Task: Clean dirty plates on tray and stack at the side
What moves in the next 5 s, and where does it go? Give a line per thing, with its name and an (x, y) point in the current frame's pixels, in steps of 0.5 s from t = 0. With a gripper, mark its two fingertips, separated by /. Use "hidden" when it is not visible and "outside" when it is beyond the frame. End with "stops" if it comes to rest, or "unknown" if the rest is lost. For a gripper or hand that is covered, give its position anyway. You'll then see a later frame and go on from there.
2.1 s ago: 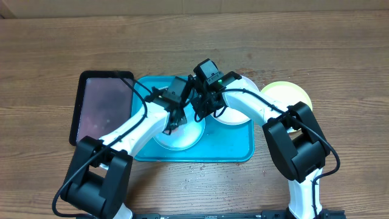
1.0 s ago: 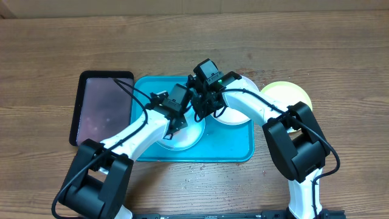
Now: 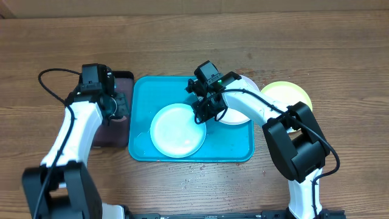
light blue plate: (178, 130) (180, 106) (175, 88) (177, 75) (178, 71) (174, 67) stops
robot's left gripper: (117, 109)/(118, 109) (106, 105)/(119, 104) (102, 111)/(122, 110) (108, 116)/(122, 114) (114, 115)/(116, 115) (100, 105)/(122, 102) (101, 97)/(121, 94) (118, 97)/(119, 97) (108, 99)/(125, 97) (114, 102)/(121, 101) (118, 103)/(118, 103)
robot's right gripper: (200, 116)/(200, 116) (202, 90)/(202, 90) (199, 73)/(199, 73) (200, 66)/(200, 66) (201, 66)/(201, 66) (195, 64)/(195, 64) stops

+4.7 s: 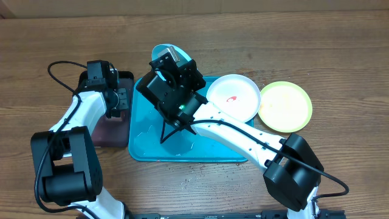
light blue plate: (173, 66) (173, 66) (212, 65) (251, 64) (279, 74) (290, 99) (288, 107) stops
white plate: (233, 99) (233, 99) (233, 99) (233, 99) (233, 99) (233, 99) (233, 99) (233, 99) (230, 100) (217, 103) (204, 106)
robot's right gripper: (196, 64)/(196, 64) (196, 64)/(196, 64) (209, 60)/(209, 60) (270, 67)/(270, 67) (309, 92)/(309, 92) (312, 117)/(312, 117) (303, 119)/(313, 127) (267, 96)/(279, 101) (253, 104)/(262, 105) (254, 103)/(254, 103) (227, 103)/(227, 103)

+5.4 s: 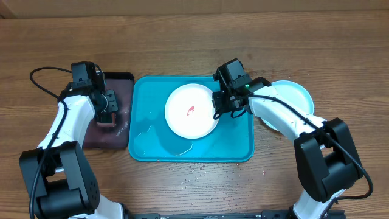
pink and green sponge: (107, 114) (108, 113) (108, 109) (95, 106) (91, 99) (91, 96) (91, 96) (94, 97) (135, 101) (189, 108) (204, 114)
robot's left gripper: (101, 107)/(113, 105) (108, 113)/(108, 113) (108, 108)/(108, 108) (98, 112)/(99, 112) (90, 99)/(90, 99) (92, 97)/(92, 97) (92, 97)/(92, 97) (95, 100)/(96, 100) (133, 109)/(133, 109) (189, 108)/(189, 108) (201, 114)/(201, 114)

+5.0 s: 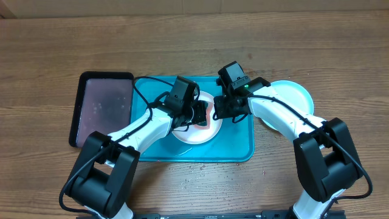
white plate: (195, 117) (194, 117) (194, 118) (194, 119) (194, 119) (194, 119) (201, 104) (208, 89) (208, 76) (209, 69) (210, 68)
pink and green sponge: (204, 114) (178, 111) (177, 110) (175, 108) (130, 107) (121, 113) (121, 114) (121, 116) (121, 116) (120, 114) (118, 113)
robot's left gripper: (201, 114)/(201, 114) (179, 108)/(179, 108) (197, 116)/(197, 116) (173, 108)/(173, 108) (128, 105)/(128, 105) (120, 111)/(122, 111) (107, 114)/(129, 111) (111, 117)/(128, 114) (121, 116)/(121, 116) (108, 117)/(127, 114) (117, 119)/(117, 119)
robot's right gripper: (221, 111)/(222, 111) (221, 112)/(221, 112) (221, 112)/(221, 112) (221, 113)/(221, 113) (217, 113)/(226, 112) (218, 118)/(220, 117) (222, 107)/(222, 107) (235, 84)/(235, 84) (231, 76)/(231, 76) (234, 73)/(234, 73) (234, 73)/(234, 73)

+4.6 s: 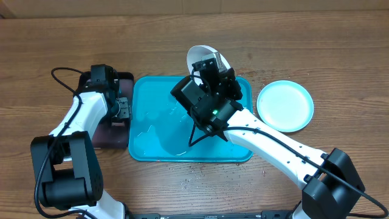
white plate: (210, 68) (210, 68) (210, 68) (210, 68) (211, 68) (224, 67) (275, 73) (289, 96) (288, 100) (286, 103) (285, 106)
robot's left gripper: (108, 117)/(127, 115) (115, 120)/(115, 120) (101, 103)/(124, 99) (113, 102)/(124, 100) (107, 104)/(127, 101) (107, 108)/(135, 103) (108, 110)/(136, 104) (108, 110)/(136, 104) (107, 113)/(134, 106) (98, 130)/(126, 119) (95, 128)/(126, 121)
robot's right gripper: (234, 73)/(234, 73) (234, 73)/(234, 73) (234, 73)/(234, 73) (234, 73)/(234, 73) (234, 73)/(234, 73) (251, 73)/(251, 73) (308, 88)/(308, 88) (307, 107)/(315, 114) (270, 88)/(292, 98) (247, 106)/(274, 108) (251, 105)/(282, 103)

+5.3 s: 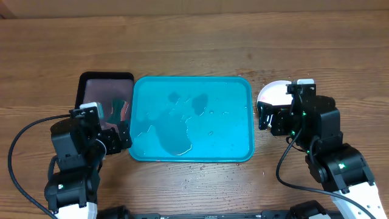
robot's left gripper: (95, 129)/(127, 123) (97, 130)/(128, 123) (100, 132)/(130, 125) (102, 134)/(131, 127) (104, 136)/(132, 128) (104, 136)/(132, 128) (104, 136)/(132, 128) (104, 136)/(132, 128) (103, 134)/(133, 128) (105, 118)/(138, 119) (108, 119)/(142, 124)
robot's right gripper: (259, 105)/(291, 102) (256, 106)/(287, 104) (258, 97)/(290, 95) (284, 97)/(319, 95) (289, 114)/(323, 112) (281, 122)/(312, 122) stops

